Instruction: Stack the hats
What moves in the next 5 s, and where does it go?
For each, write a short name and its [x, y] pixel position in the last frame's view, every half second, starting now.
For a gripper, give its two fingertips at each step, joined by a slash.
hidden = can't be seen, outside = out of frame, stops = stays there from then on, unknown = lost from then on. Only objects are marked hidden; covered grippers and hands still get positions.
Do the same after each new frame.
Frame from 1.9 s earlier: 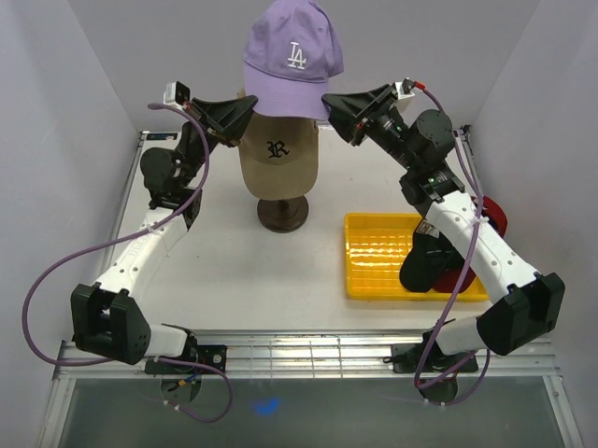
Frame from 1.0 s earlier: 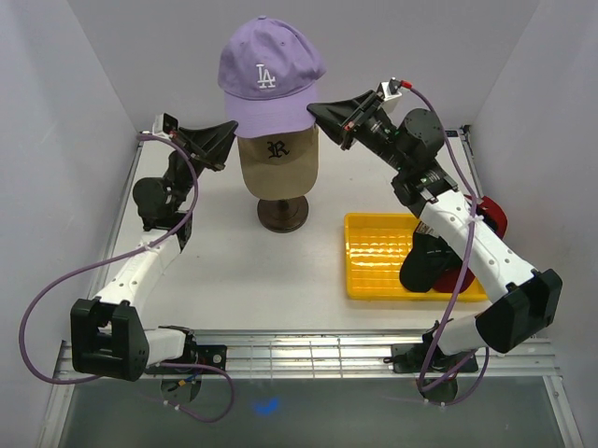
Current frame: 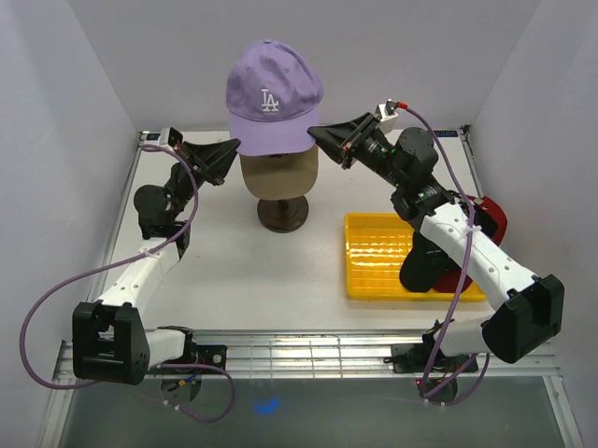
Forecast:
purple LA cap: [273, 97] [273, 106] [273, 117] [274, 124] [275, 130] stops
robot's left gripper: [240, 141]/[240, 141] [243, 151]/[243, 151] [245, 165]/[245, 165] [248, 173]/[248, 173] [247, 178]/[247, 178] [247, 179]/[247, 179] [248, 179]/[248, 179] [250, 185]/[249, 179] [250, 186]/[249, 178] [246, 183]/[246, 174] [238, 175]/[240, 166]
robot's right gripper: [309, 130]/[309, 131] [309, 139]/[309, 140] [309, 150]/[309, 151] [310, 158]/[310, 159] [311, 164]/[311, 165] [312, 165]/[312, 166] [313, 165]/[313, 166] [312, 165]/[313, 166] [314, 164]/[315, 167] [318, 166]/[319, 170] [322, 176]/[325, 183]

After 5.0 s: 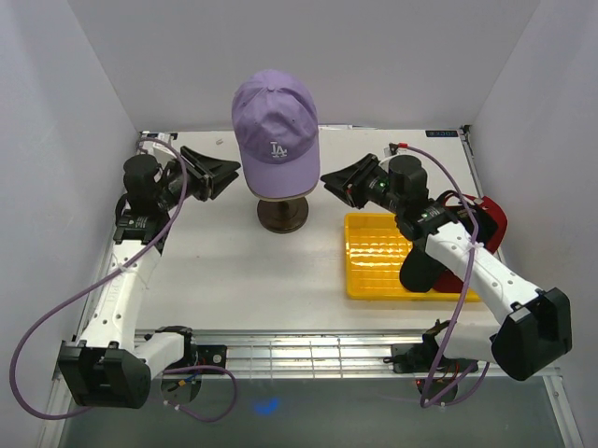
black NY cap: [446, 242] [446, 242] [446, 242] [446, 242] [446, 242] [446, 241] [447, 238] [445, 229] [429, 184] [400, 89] [333, 46]
robot's left gripper: [237, 173]/[238, 164] [222, 106]/[228, 101] [384, 156]/[396, 159] [409, 244]/[422, 251] [429, 272]/[442, 280] [434, 267]/[446, 275] [436, 270]/[436, 270] [440, 256]/[440, 256] [409, 201]/[410, 201] [385, 105]/[386, 105] [311, 68]/[311, 68]
robot's right gripper: [323, 177]/[326, 183] [354, 173]/[358, 180] [452, 187]/[455, 190] [476, 189]/[481, 193] [456, 180]/[463, 185] [453, 182]/[460, 186] [453, 182]/[460, 187] [454, 180]/[462, 185] [450, 157]/[457, 162] [418, 105]/[425, 112] [356, 86]/[361, 97]

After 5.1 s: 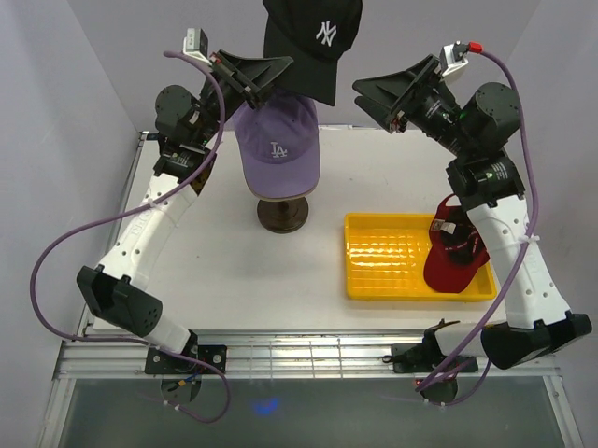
black NY cap: [311, 40] [314, 52] [308, 52] [301, 54] [292, 59] [270, 62] [266, 68] [265, 78] [268, 85] [270, 90] [271, 99]
robot's left gripper: [293, 60]/[293, 60] [284, 78]/[283, 78] [277, 78]/[277, 78] [272, 81]/[272, 80] [266, 90]/[266, 90] [253, 104]/[253, 104] [254, 110]/[254, 110] [255, 119]/[254, 119] [256, 125]/[256, 125] [258, 132]/[258, 132] [260, 139]/[260, 139]
robot's right gripper: [356, 82]/[357, 96] [352, 83]/[347, 99] [337, 103]/[335, 119] [325, 102]/[322, 114] [318, 98]/[316, 107] [306, 99]/[305, 106] [305, 102]/[304, 108] [303, 110]/[304, 116] [306, 116]/[306, 121] [308, 123]/[308, 127] [311, 131]/[311, 135]

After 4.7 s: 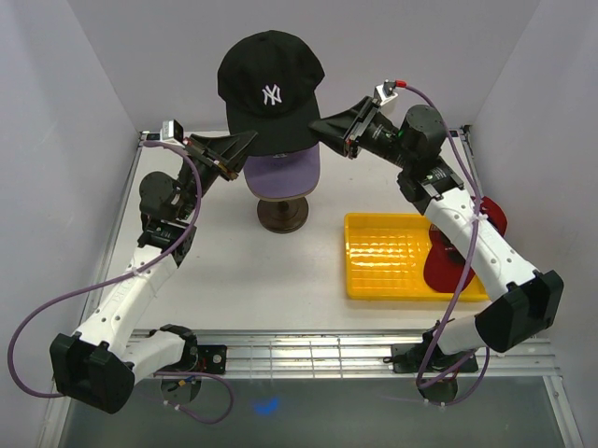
black NY cap: [271, 92] [271, 102] [272, 112] [273, 124] [274, 131] stops
robot's left gripper: [258, 134]/[258, 134] [261, 144]/[261, 144] [261, 159]/[261, 159] [262, 171]/[262, 171] [263, 178]/[263, 178] [264, 180]/[264, 180] [265, 184]/[264, 182] [268, 199]/[266, 190] [266, 199]/[264, 189] [265, 199]/[264, 189] [256, 194]/[256, 185]
robot's right gripper: [309, 124]/[309, 129] [311, 134]/[312, 138] [311, 148]/[312, 152] [312, 159]/[312, 162] [312, 168]/[313, 171] [314, 169]/[314, 172] [314, 170]/[315, 173] [318, 164]/[319, 166] [321, 163]/[324, 170] [326, 164]/[331, 174] [335, 168]/[343, 182]

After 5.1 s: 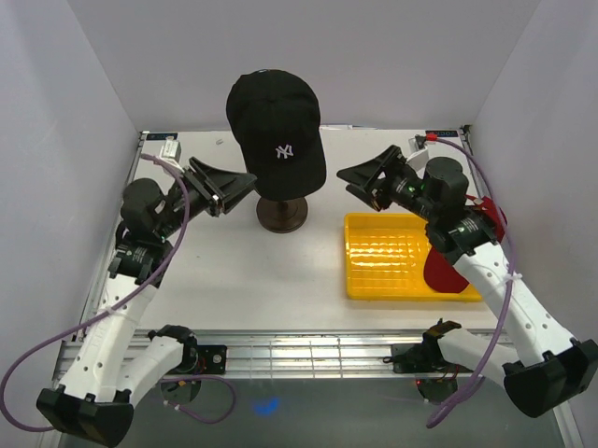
red LA cap: [463, 243] [463, 243] [463, 243] [463, 243] [463, 243] [463, 243] [465, 240] [468, 232] [458, 191] [431, 109] [408, 66]
robot's left gripper: [253, 183]/[255, 175] [324, 158]/[331, 158] [405, 249]/[417, 254] [442, 269]/[455, 277] [464, 280]/[478, 290] [460, 273]/[475, 282] [464, 271]/[467, 274] [461, 255]/[463, 256] [436, 207]/[438, 207] [412, 121]/[413, 120] [386, 81]/[386, 80]
robot's right gripper: [339, 172]/[347, 185] [403, 180]/[407, 187] [441, 182]/[444, 187] [449, 179]/[454, 185] [416, 180]/[427, 188] [413, 183]/[424, 191] [412, 183]/[424, 192] [409, 178]/[421, 186] [429, 148]/[436, 156] [422, 112]/[422, 122] [421, 103]/[417, 114]

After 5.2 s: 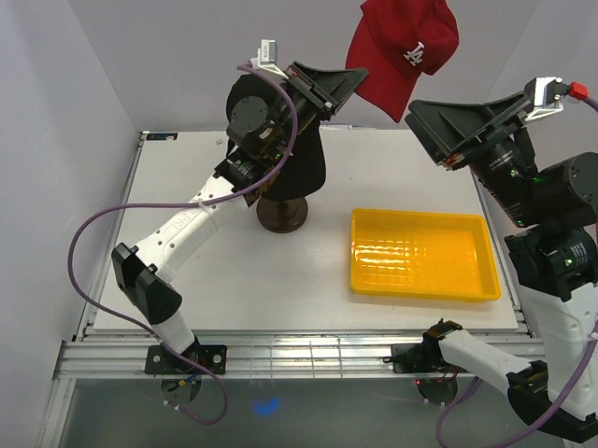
red LA cap: [401, 51] [343, 30] [319, 36] [319, 44] [301, 39] [275, 50] [265, 62] [267, 77] [268, 90] [270, 103] [272, 112]
robot's left gripper: [365, 70]/[365, 69] [299, 50]/[298, 49] [281, 66]/[279, 65] [278, 73]/[277, 72] [270, 81]/[269, 80] [257, 101]/[256, 100] [257, 113]/[256, 112] [259, 127]/[258, 126] [261, 142]/[261, 141] [264, 157]/[263, 156] [267, 170]/[266, 168]
robot's right gripper: [411, 99]/[406, 112] [366, 82]/[365, 101] [354, 70]/[348, 88] [344, 78]/[339, 92] [337, 74]/[336, 77] [321, 67]/[321, 70] [311, 76]/[310, 79] [313, 96]/[313, 98] [315, 110]/[315, 112] [317, 125]/[317, 127] [319, 139]/[319, 140]

